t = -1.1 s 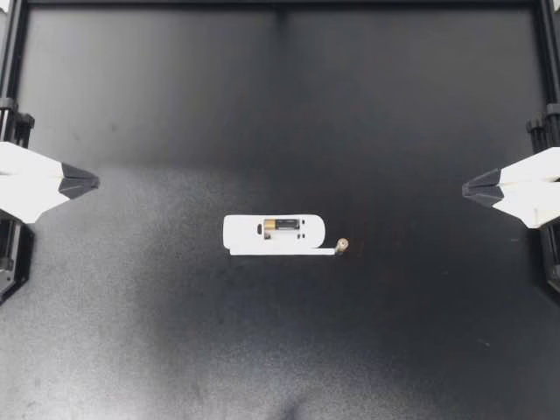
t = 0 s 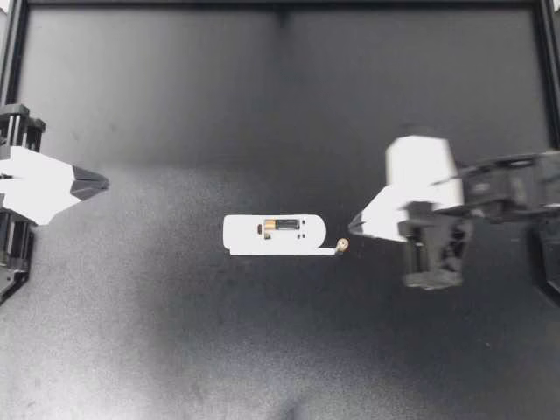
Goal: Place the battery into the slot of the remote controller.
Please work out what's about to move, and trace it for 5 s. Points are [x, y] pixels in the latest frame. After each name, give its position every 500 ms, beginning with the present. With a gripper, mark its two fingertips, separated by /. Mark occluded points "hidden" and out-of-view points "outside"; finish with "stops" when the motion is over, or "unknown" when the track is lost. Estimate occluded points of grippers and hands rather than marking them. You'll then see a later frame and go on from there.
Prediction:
black and copper battery: [341, 247] [341, 247] [341, 247] [341, 247] [340, 246] [323, 241] [299, 234] [292, 232] [288, 232] stops
robot's left gripper: [96, 187]/[96, 187] [97, 187]/[97, 187] [98, 188]/[98, 188] [101, 189]/[101, 189] [103, 189]/[103, 189] [154, 206]/[154, 206] [212, 224]/[212, 224] [231, 233]/[231, 233] stops
robot's right gripper: [359, 225]/[359, 225] [347, 250]/[348, 217] [344, 262]/[346, 221] [345, 259]/[345, 226] [342, 251]/[342, 234] [331, 244]/[332, 231] [303, 229]/[304, 215] [298, 234]/[299, 221] [298, 236]/[299, 223] [294, 237]/[295, 224] [293, 241]/[295, 221]

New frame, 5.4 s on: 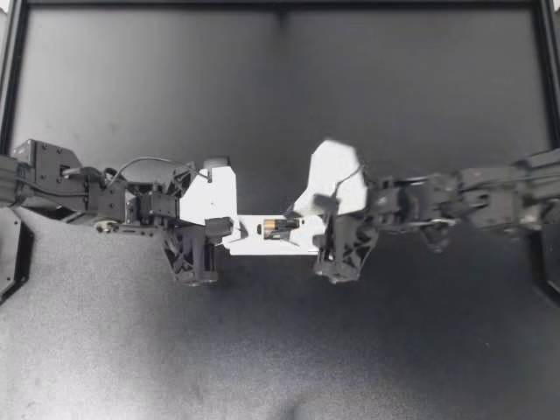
robot's left gripper: [230, 234]/[230, 234] [230, 234]/[230, 234] [230, 233]/[230, 233] [230, 234]/[230, 234] [229, 234]/[229, 234] [231, 233]/[231, 233] [270, 227]/[270, 227] [276, 232]/[276, 232] [272, 232]/[272, 232] [255, 224]/[255, 224] [245, 223]/[245, 223]
robot's right gripper: [286, 243]/[291, 208] [312, 221]/[318, 219] [317, 222]/[318, 222] [311, 228]/[312, 228] [303, 231]/[304, 231] [306, 234]/[307, 234] [327, 227]/[328, 227] [329, 224]/[330, 224] [327, 223]/[328, 223] [314, 213]/[315, 212] [318, 211]/[319, 209]

